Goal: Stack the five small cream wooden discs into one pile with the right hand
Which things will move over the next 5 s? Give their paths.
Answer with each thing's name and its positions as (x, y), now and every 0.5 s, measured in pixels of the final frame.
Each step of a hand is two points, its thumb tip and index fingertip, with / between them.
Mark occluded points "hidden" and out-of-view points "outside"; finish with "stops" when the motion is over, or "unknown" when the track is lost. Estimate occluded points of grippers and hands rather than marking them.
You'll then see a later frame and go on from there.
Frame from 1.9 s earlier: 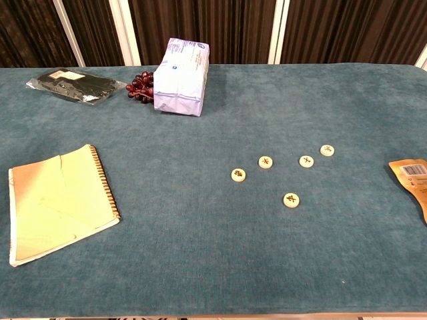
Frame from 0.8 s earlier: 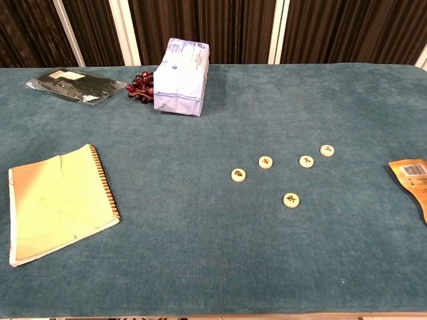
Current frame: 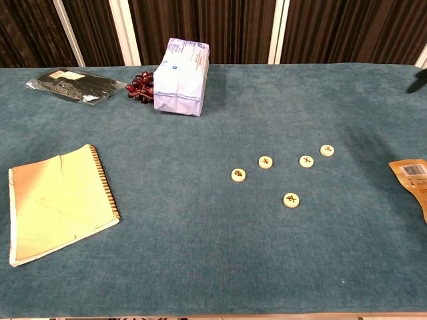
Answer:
cream wooden disc with red character: (327, 151) (327, 151) (327, 151) (327, 151) (327, 151) (327, 151) (327, 152) (324, 151) (317, 147) (313, 152) (311, 156)
right robot hand: (426, 130)/(409, 91) (374, 139)/(352, 106) (352, 147)/(337, 123) (335, 154)/(324, 133) (328, 152)/(320, 138) (332, 154)/(325, 143) (332, 157)/(327, 145) (329, 155)/(324, 143) (322, 151)/(316, 139) (318, 157)/(312, 145) (316, 161)/(311, 149)

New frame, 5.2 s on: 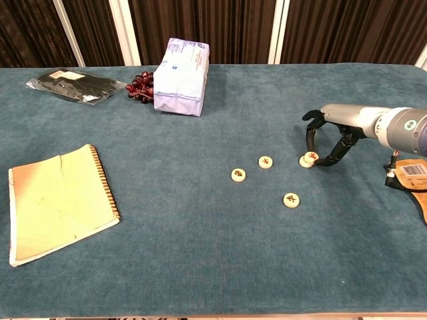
right robot hand: (316, 162)/(311, 150) (313, 162)/(308, 150) (313, 160)/(307, 149) (313, 161)/(306, 150) (313, 158)/(304, 144) (318, 154)/(299, 126) (325, 185)/(301, 151) (310, 204)/(290, 175) (300, 210)/(282, 185) (299, 211)/(285, 190) (297, 210)/(286, 192)

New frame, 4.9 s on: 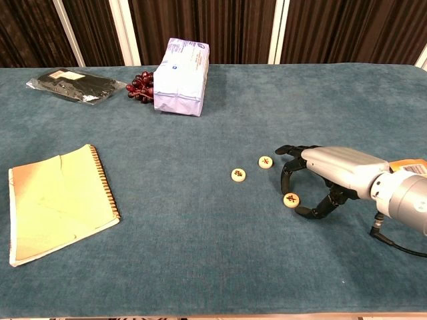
cream wooden disc with dark character: (291, 200) (291, 201) (292, 202) (290, 200) (296, 175) (306, 150) (311, 148) (311, 150) (309, 151) stops
right robot hand: (298, 210)/(286, 192) (297, 208)/(288, 192) (297, 209)/(288, 194) (296, 208)/(287, 192) (301, 182)/(293, 167) (310, 156)/(302, 143) (315, 153)/(307, 141) (314, 156)/(308, 143) stops

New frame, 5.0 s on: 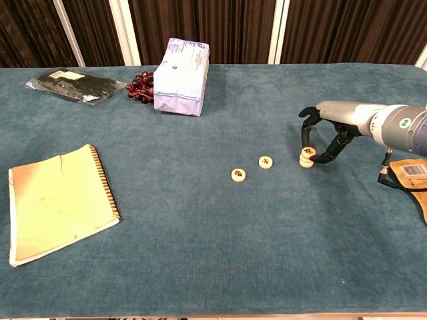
right robot hand: (312, 158)/(306, 145) (313, 158)/(306, 145) (313, 158)/(306, 145) (312, 156)/(304, 144) (311, 151)/(302, 138) (274, 151)/(260, 133) (271, 159)/(258, 140) (272, 165)/(262, 151) (271, 167)/(264, 155) stops

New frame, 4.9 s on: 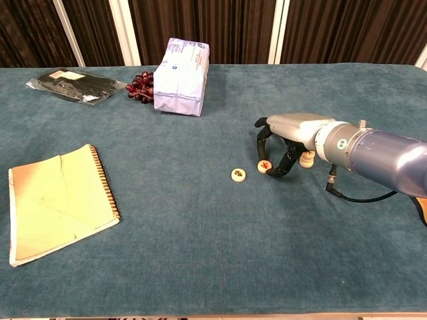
cream wooden disc with red character: (264, 167) (268, 145) (297, 140) (312, 146) (313, 149) stops
right robot hand: (268, 171)/(263, 159) (272, 149)/(266, 137) (301, 145)/(295, 132) (316, 151)/(310, 139) (317, 154)/(311, 142) (316, 155)/(310, 143) (314, 155)/(308, 143) (313, 156)/(307, 143) (314, 155)/(307, 143) (311, 153)/(302, 139) (300, 142)/(286, 123)

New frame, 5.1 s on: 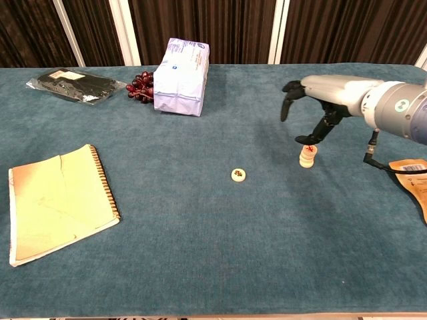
cream wooden disc with dark character: (238, 175) (238, 175) (238, 175) (238, 175) (238, 175) (239, 175) (239, 176) (259, 142) (308, 130) (320, 140) (315, 144)
right robot hand: (298, 139)/(283, 119) (246, 168)/(229, 146) (238, 179)/(222, 159) (238, 183)/(228, 169) (241, 181)/(233, 169) (243, 183)/(235, 169) (242, 182)/(235, 169) (262, 148)/(255, 135) (312, 136)/(304, 123) (323, 146)/(316, 134) (318, 149)/(310, 137)

